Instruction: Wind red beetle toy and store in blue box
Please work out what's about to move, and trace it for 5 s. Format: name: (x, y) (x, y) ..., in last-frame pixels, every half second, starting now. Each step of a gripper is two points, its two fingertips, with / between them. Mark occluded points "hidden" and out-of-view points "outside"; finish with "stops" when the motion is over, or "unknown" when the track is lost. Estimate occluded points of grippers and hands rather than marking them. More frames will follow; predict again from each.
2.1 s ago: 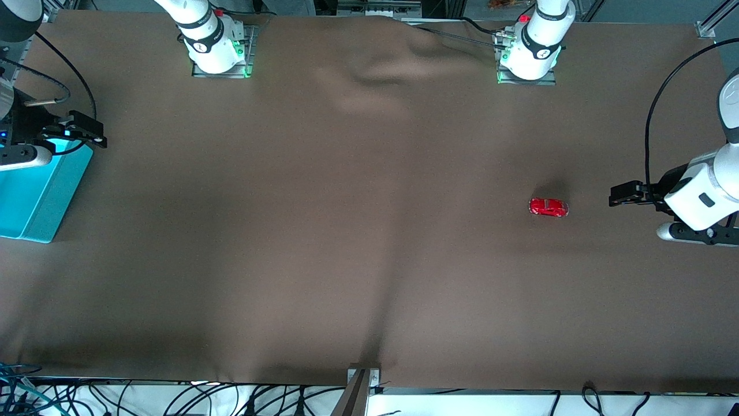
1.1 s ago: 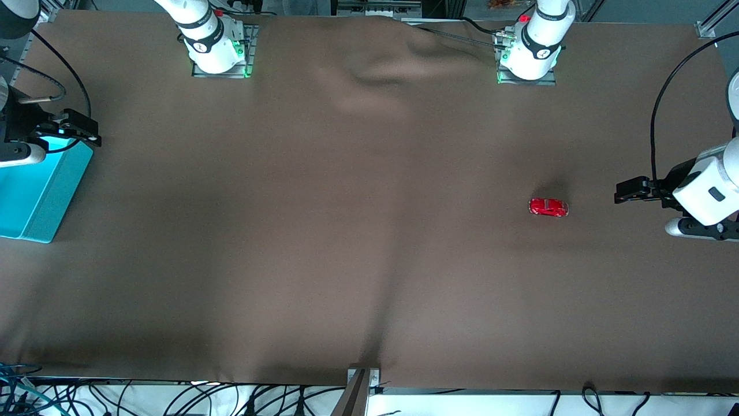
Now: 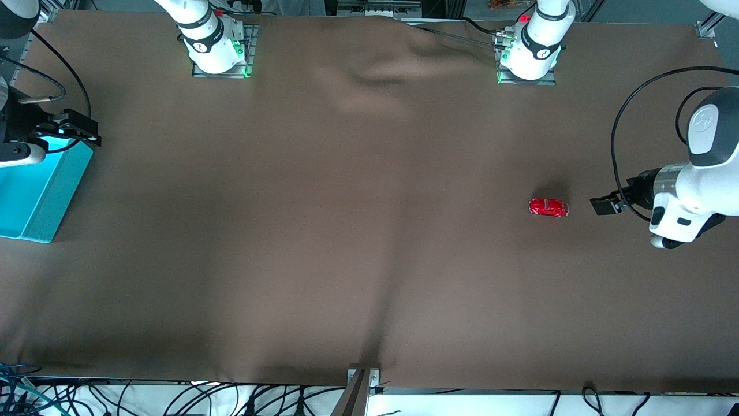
red beetle toy car: (548, 207) (548, 207) (548, 207) (548, 207) (548, 207) (548, 207) (548, 209) (527, 213) (507, 210) (509, 210) (521, 211)
right gripper: (596, 214)/(591, 201) (576, 234)/(571, 220) (573, 231)/(570, 215) (560, 224)/(558, 204) (555, 221)/(555, 202) (552, 221)/(553, 201) (551, 219)/(552, 201) (531, 222)/(533, 205) (512, 219)/(513, 202) (513, 219)/(515, 202) (526, 220)/(527, 203)

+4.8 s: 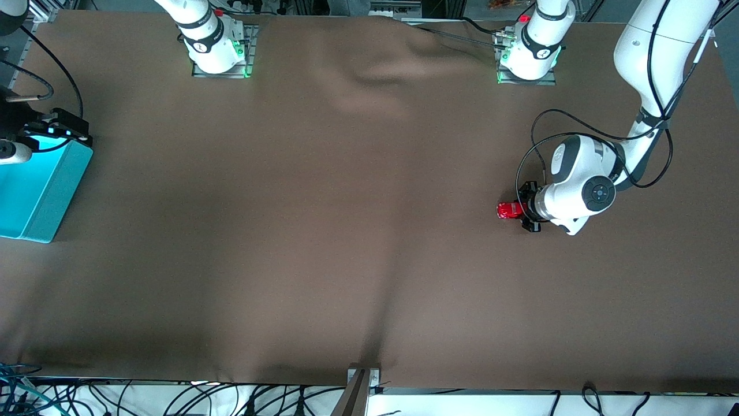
red beetle toy car: (515, 210) (531, 213) (547, 214) (541, 213) (527, 211) (512, 209) (412, 198) (264, 184) (162, 177) (103, 173) (103, 173)
right gripper: (520, 220)/(521, 202) (536, 222)/(537, 205) (552, 223)/(553, 206) (554, 224)/(555, 205) (554, 226)/(555, 204) (554, 228)/(555, 204) (556, 231)/(557, 205) (563, 239)/(565, 215) (575, 238)/(578, 214) (585, 245)/(596, 225) (612, 244)/(604, 233)

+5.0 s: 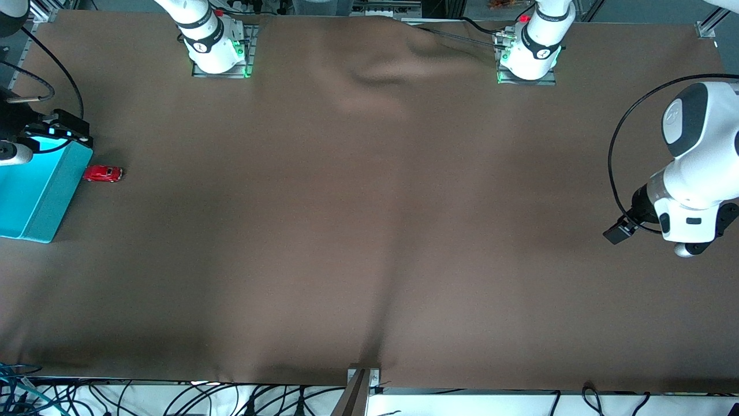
left gripper: (92, 147)/(90, 133) (92, 147)/(90, 133) (95, 150)/(92, 137) (92, 136)/(89, 124) (90, 138)/(87, 126) (92, 158)/(90, 150) (98, 173)/(96, 166) (105, 181)/(103, 174) (110, 185)/(109, 178) (111, 187)/(110, 181) (104, 194)/(109, 187)
right gripper: (612, 244)/(604, 233) (624, 233)/(620, 222) (644, 222)/(643, 206) (651, 220)/(651, 202) (656, 220)/(656, 201) (654, 218)/(654, 200) (651, 218)/(651, 200) (655, 218)/(655, 200) stops

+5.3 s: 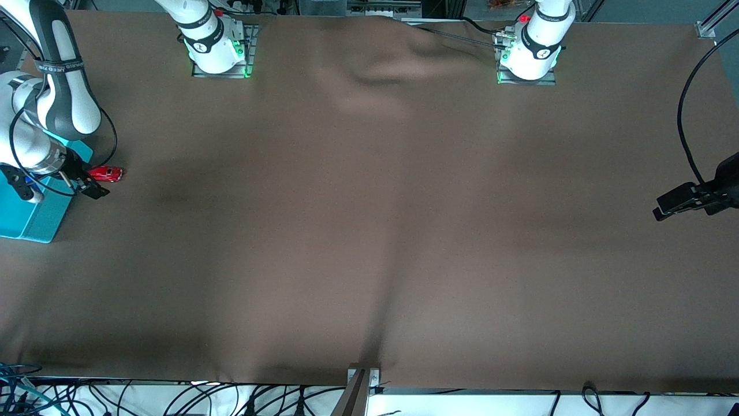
left gripper: (100, 198)/(109, 191) (95, 193)/(107, 185) (89, 187)/(98, 177) (85, 185)/(94, 171) (89, 185)/(96, 170) (92, 179)/(97, 163) (94, 178)/(98, 161) (104, 185)/(107, 165) (102, 188)/(102, 169) (100, 186)/(97, 169) (92, 179)/(84, 167)

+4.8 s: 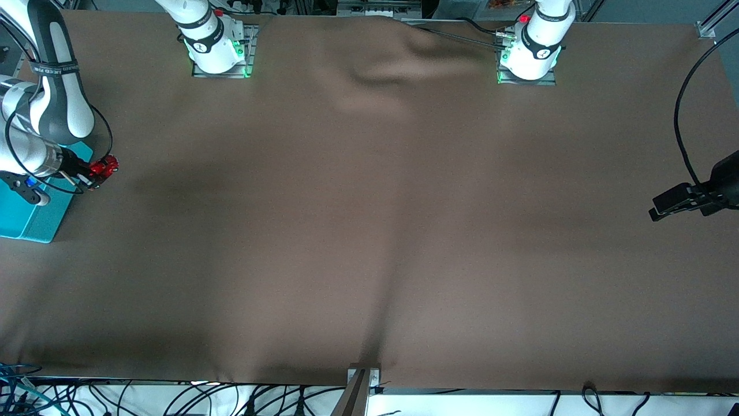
red beetle toy car: (100, 171) (78, 165) (51, 159) (27, 154) (9, 150) (17, 155) (18, 154) (27, 157) stops
left gripper: (98, 183)/(91, 169) (82, 174)/(74, 165) (57, 168)/(51, 159) (33, 159)/(28, 151) (16, 155)/(10, 148) (24, 158)/(18, 151) (25, 158)/(20, 150) (32, 162)/(28, 153) (33, 164)/(29, 153) (31, 159)/(28, 150) (27, 152)/(24, 143)

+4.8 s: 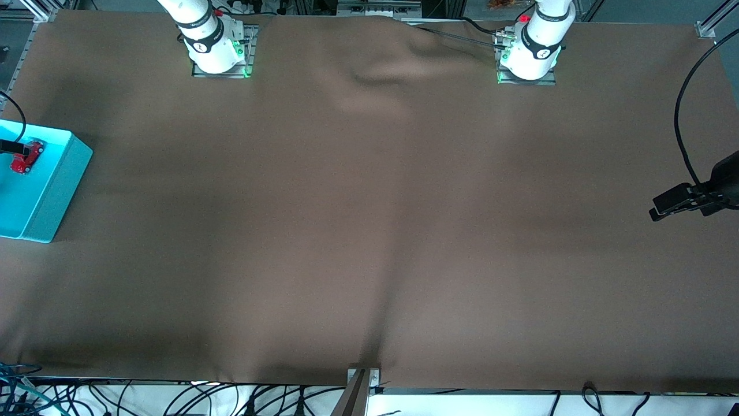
left gripper: (29, 155)/(27, 146) (24, 148)/(21, 140) (20, 135)/(16, 127) (12, 129)/(8, 121) (8, 116)/(5, 108) (11, 103)/(8, 95) (35, 100)/(32, 91) (69, 105)/(66, 94) (100, 108)/(98, 96) (120, 120)/(119, 107) (130, 131)/(129, 118)

